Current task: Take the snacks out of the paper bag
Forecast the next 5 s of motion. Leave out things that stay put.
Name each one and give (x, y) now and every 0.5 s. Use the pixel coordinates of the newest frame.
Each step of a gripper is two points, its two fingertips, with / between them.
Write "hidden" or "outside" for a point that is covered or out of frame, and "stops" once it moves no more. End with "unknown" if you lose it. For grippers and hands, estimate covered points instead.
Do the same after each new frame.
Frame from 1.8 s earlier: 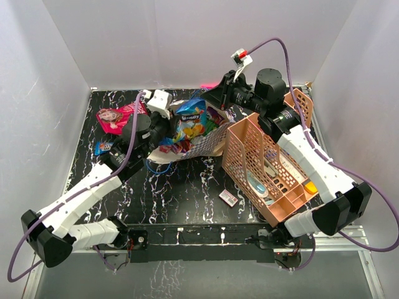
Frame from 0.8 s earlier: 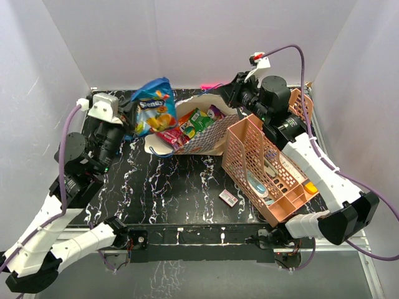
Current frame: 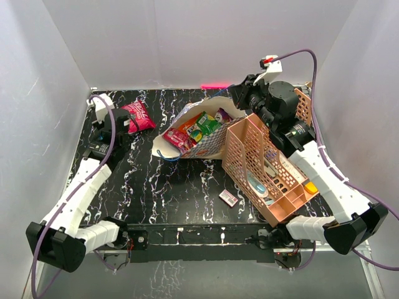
checkered paper bag: (198, 129) (198, 129) (190, 137) (192, 135) stops
blue Slendy snack bag: hidden (112, 178) (101, 178) (99, 178) stops
small red snack packet: (175, 138) (175, 138) (173, 140) hidden hidden hidden hidden hidden hidden hidden (183, 134)
robot's left gripper: (109, 127)/(110, 127) (99, 163)/(108, 155) (109, 125)/(129, 110) (170, 123)/(183, 124) (184, 141)/(189, 139) (177, 152)/(188, 147) (171, 146)/(185, 138) (172, 140)/(179, 136) (176, 137)/(178, 135) (178, 133)/(179, 132) (180, 132)/(181, 132)
robot's right gripper: (229, 87)/(230, 87) (225, 89)/(226, 89) (196, 115)/(196, 115) (198, 108)/(198, 108) (199, 106)/(199, 106) (199, 105)/(199, 105) (200, 105)/(201, 105) (202, 106)/(202, 105) (203, 104)/(203, 104) stops

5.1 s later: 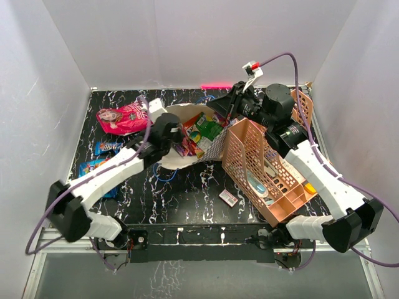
small red snack packet: (183, 134) (164, 115) (114, 100) hidden (135, 152) (140, 150) (146, 152) (146, 153) hidden hidden (146, 153)
robot's left gripper: (179, 129)/(179, 129) (163, 115)/(164, 115) (120, 104)/(121, 104) (125, 131)/(126, 131) (132, 142)/(134, 142) (110, 130)/(128, 122) (137, 116)/(154, 112) (151, 116)/(166, 117) (179, 148)/(194, 146) (175, 151)/(182, 147) (169, 151)/(180, 145)
robot's right gripper: (207, 103)/(207, 102) (215, 97)/(216, 97) (218, 96)/(219, 96) (219, 97)/(220, 97) (219, 98)/(220, 98) (216, 100)/(217, 100) (199, 118)/(199, 118) (191, 121)/(191, 120) (191, 116)/(191, 115) stops

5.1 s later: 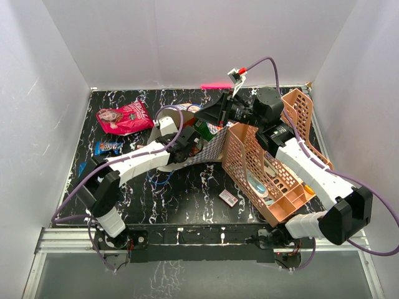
checkered paper bag: (190, 136) (190, 136) (190, 135) (191, 131) (201, 122) (219, 108) (227, 106) (218, 114) (209, 122) (202, 129) (202, 131)
purple Fox's candy bag: (185, 146) hidden (186, 147) (184, 130) (166, 111) (142, 116) (149, 155) (148, 160) (146, 165) (145, 170) (146, 170)
purple and white snack packet: hidden hidden hidden hidden (219, 120) hidden (246, 98) hidden hidden hidden hidden
green snack packet: (203, 132) (203, 132) (203, 132) (205, 131) (208, 125) (219, 116) (230, 113) (222, 118) (214, 123) (208, 127) (209, 126)
orange snack packet: (191, 131) (191, 131) hidden hidden (199, 131) (207, 119) (215, 115) (209, 118) (204, 121) (200, 124) (198, 125)
robot's left gripper: (169, 151)/(180, 145) (169, 146)/(178, 142) (174, 137)/(175, 137) (177, 122)/(178, 122) (163, 100)/(164, 100) (134, 101)/(135, 101) (138, 144)/(139, 144) (134, 160)/(135, 160) (119, 156)/(137, 147) (173, 131)/(185, 133) (198, 139)/(204, 143)
robot's right gripper: (194, 114)/(194, 114) (194, 114)/(195, 114) (196, 112)/(197, 112) (204, 107)/(204, 107) (219, 73)/(220, 73) (249, 43)/(250, 43) (214, 72)/(214, 72) (185, 102)/(185, 102) (187, 108)/(187, 107) (190, 107)/(190, 107) (193, 107)/(194, 106)

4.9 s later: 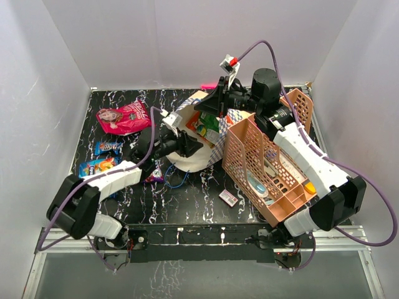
green snack packet: (209, 126) (209, 127) (209, 128) (209, 133) (207, 138) (204, 142) (201, 145) stops
robot's left gripper: (198, 140)/(203, 144) (201, 138)/(206, 142) (201, 123)/(212, 131) (193, 114)/(212, 122) (186, 119)/(206, 125) (190, 124)/(203, 128) (193, 131)/(194, 131) (196, 131)/(199, 132) (205, 127)/(211, 130) (206, 134)/(214, 139) (204, 127)/(221, 135)

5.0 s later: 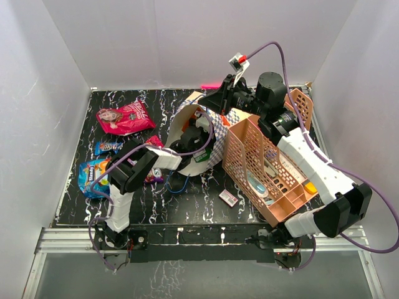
orange snack packet: (195, 123) (200, 123) (203, 123) hidden (204, 120) (202, 121) (199, 122) (198, 122) (198, 122) hidden (203, 123)
robot's left gripper: (204, 129)/(220, 136) (208, 132)/(209, 133) (204, 133)/(205, 133) (207, 136)/(212, 138) (202, 129)/(214, 133) (200, 142)/(209, 147) (205, 137)/(213, 142) (203, 127)/(220, 137) (204, 132)/(220, 140) (212, 139)/(215, 140) (208, 141)/(209, 141)

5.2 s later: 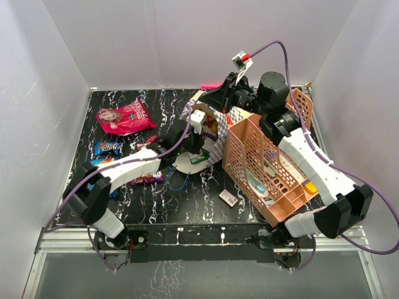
small red snack packet: (150, 146) (150, 146) hidden (154, 145) (156, 144) (156, 140) stops
purple and white snack packet: (208, 140) (186, 146) (156, 142) (134, 143) (140, 151) (138, 151) stops
green snack packet: (199, 149) (199, 147) (198, 145) (198, 145) (198, 145) (198, 145) (198, 145) (198, 145) (200, 141) (202, 138) (203, 136)
robot's left gripper: (204, 143)/(205, 143) (187, 151)/(187, 152) (148, 146)/(149, 147) (132, 147)/(133, 147) (123, 147)/(137, 143) (151, 125)/(162, 123) (192, 158)/(198, 158) (191, 161)/(195, 160) (188, 157)/(196, 154) (191, 152)/(199, 150) (196, 145)/(197, 145)

